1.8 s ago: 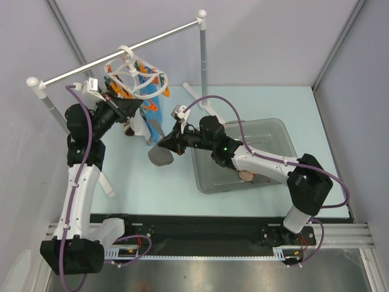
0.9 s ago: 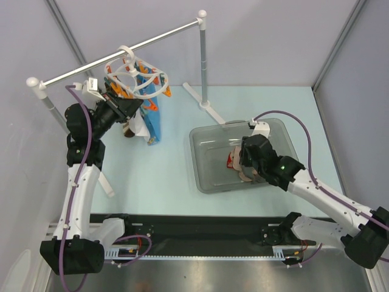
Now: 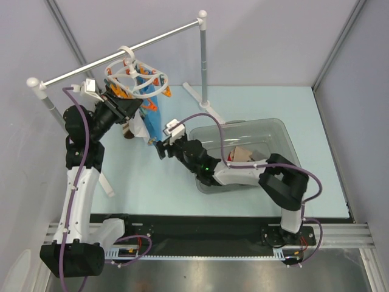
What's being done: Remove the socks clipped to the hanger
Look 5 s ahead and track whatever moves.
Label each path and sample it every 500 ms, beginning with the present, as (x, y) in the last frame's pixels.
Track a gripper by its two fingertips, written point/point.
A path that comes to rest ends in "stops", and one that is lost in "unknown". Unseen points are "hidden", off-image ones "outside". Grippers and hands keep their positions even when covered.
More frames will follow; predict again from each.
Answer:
white round clip hanger: (136, 79) (136, 79) (137, 79) (137, 79) (139, 78) (141, 76) (143, 72) (145, 69) (145, 71) (144, 73) (143, 73)
white sock with black stripes: (139, 123) (136, 123) (137, 125) (142, 134) (161, 123) (162, 122) (161, 122) (158, 125) (157, 126) (158, 128) (157, 130)
brown striped sock: (126, 120) (126, 120) (126, 122) (128, 121) (128, 121) (127, 122) (127, 124) (128, 129) stops
brown striped sock: hidden hidden hidden hidden (129, 111) (128, 111) (123, 113) (122, 122) (120, 123) (120, 120) (120, 116)
blue patterned cloth: (150, 111) (150, 110) (150, 110) (149, 109) (151, 115) (150, 115) (148, 114) (143, 111) (139, 110) (142, 112) (145, 113)
robot's left gripper: (139, 100)/(141, 99) (139, 100)/(142, 99) (138, 106)/(145, 102) (124, 108)/(138, 103) (124, 107)/(136, 103) (145, 92)/(149, 91) (159, 81)/(162, 80) (166, 81)/(170, 80) (152, 75)/(158, 73) (140, 95)/(153, 91) (138, 98)/(149, 91)
robot's right gripper: (154, 141)/(169, 131) (128, 131)/(143, 119) (140, 123)/(140, 123) (143, 124)/(143, 124) (160, 116)/(160, 116) (163, 112)/(163, 112) (161, 117)/(161, 117) (156, 121)/(156, 121) (157, 121)/(157, 121) (157, 123)/(157, 123) (155, 125)/(155, 125)

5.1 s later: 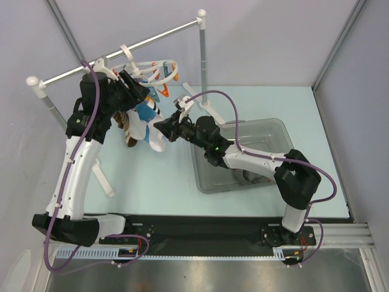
white sock with black stripes: (157, 130) (157, 129) (156, 129) (155, 129) (155, 129) (155, 129) (158, 130) (178, 133) (214, 143) (243, 165) (230, 153)
robot's left gripper: (137, 96)/(148, 90) (137, 95)/(148, 88) (131, 94)/(141, 87) (133, 98)/(142, 91) (135, 95)/(144, 89) (138, 93)/(143, 90) (141, 92)/(144, 90) (142, 92)/(145, 90) stops
robot's right gripper: (155, 124)/(155, 124) (154, 122)/(154, 122) (155, 123)/(155, 123) (153, 124)/(153, 124) (153, 124)/(153, 124) (153, 124)/(153, 124) (152, 124)/(152, 124) (171, 129)/(171, 129) (225, 130)/(225, 130) (233, 147)/(250, 147) (166, 143)/(179, 132)

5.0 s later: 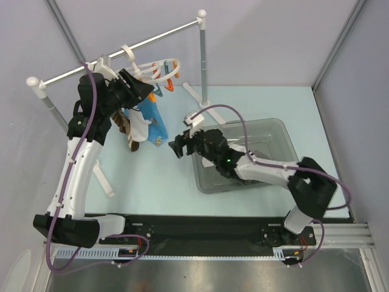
white sock with black stripes: (138, 123) (137, 125) (137, 125) (136, 123) (141, 122) (151, 124) (150, 125) (147, 129) (147, 130) (152, 136) (187, 145)
robot's left gripper: (144, 92)/(152, 86) (145, 92)/(153, 87) (145, 92)/(153, 87) (144, 94)/(153, 89) (118, 100)/(130, 95) (120, 96)/(131, 91) (123, 105)/(135, 97) (122, 99)/(132, 91) (127, 97)/(134, 91) (131, 92)/(131, 92) (130, 92)/(131, 91)
robot's right gripper: (169, 143)/(183, 132) (147, 130)/(159, 117) (138, 132)/(147, 115) (129, 116)/(137, 104) (140, 121)/(140, 121) (154, 114)/(154, 114) (151, 119)/(151, 119) (147, 125)/(147, 125) (146, 126)/(146, 126) (147, 126)/(147, 126) (190, 132)/(190, 132)

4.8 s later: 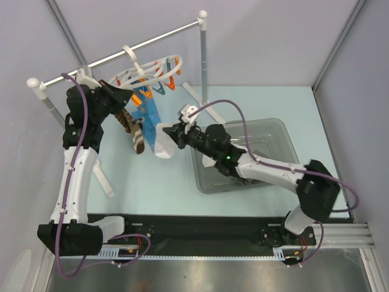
white sock with black stripes: (166, 139) (218, 154) (253, 164) stops
brown striped sock: (134, 130) (135, 132) (136, 134) (133, 133) (135, 135) (138, 135) (142, 135) (145, 137) stops
brown striped sock: (125, 118) (125, 120) (124, 122) (123, 123) (124, 126) (125, 128) (126, 129) (127, 132) stops
blue patterned cloth: (149, 119) (149, 119) (150, 120) (148, 119) (148, 118) (146, 117) (145, 116) stops
robot's left gripper: (130, 92)/(131, 92) (130, 93)/(133, 91) (131, 98)/(137, 92) (134, 98)/(141, 93) (136, 98)/(142, 93) (135, 101)/(143, 95) (118, 99)/(131, 93) (110, 109)/(124, 102) (115, 110)/(128, 102) (117, 107)/(128, 100) (118, 108)/(127, 102)
robot's right gripper: (164, 128)/(164, 128) (236, 140)/(239, 140) (213, 150)/(231, 145) (146, 143)/(157, 134) (123, 131)/(132, 122) (129, 124)/(129, 124) (136, 128)/(136, 128) (143, 128)/(143, 128) (141, 130)/(141, 130) stops

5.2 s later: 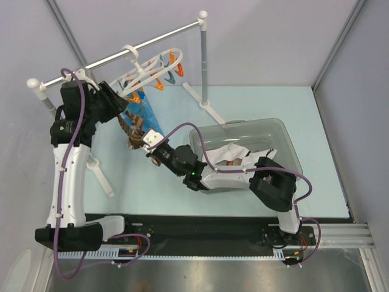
brown striped sock: (143, 138) (144, 138) (143, 139) (142, 139) (147, 144) (173, 153) (240, 142) (251, 145) stops
robot's left gripper: (116, 109)/(126, 102) (109, 105)/(123, 97) (116, 109)/(129, 102) (118, 104)/(126, 99) (123, 99)/(123, 99) (124, 99)/(124, 99) (125, 98)/(125, 98) (125, 99)/(133, 95) (130, 101)/(139, 97) stops
robot's right gripper: (139, 131)/(139, 131) (140, 131)/(140, 131) (138, 133)/(138, 133) (138, 133)/(138, 133) (138, 134)/(138, 134) (173, 137)/(173, 137) (244, 123)/(246, 123) (210, 137)/(226, 133) (143, 149)/(154, 136) (127, 137)/(136, 125) (135, 131)/(135, 131)

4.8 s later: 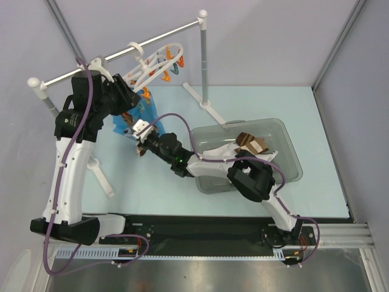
brown striped sock: (134, 133) (132, 133) (130, 133) (129, 133) (128, 133) (128, 133) (129, 133) (129, 134) (139, 143) (184, 152) (216, 154)
robot's left gripper: (130, 101)/(139, 97) (119, 106)/(131, 101) (108, 112)/(123, 106) (111, 107)/(124, 101) (110, 106)/(123, 101) (111, 108)/(124, 103) (112, 107)/(123, 103) (114, 106)/(119, 104) (117, 103)/(117, 103) (116, 101)/(119, 100) (108, 102)/(129, 96)
robot's right gripper: (133, 130)/(133, 129) (134, 130)/(134, 130) (134, 130)/(134, 130) (132, 132)/(132, 132) (132, 132)/(132, 132) (132, 131)/(132, 131) (132, 131)/(132, 131) (132, 132)/(132, 132) (135, 134)/(135, 134) (183, 132)/(183, 132) (248, 134)/(262, 135)

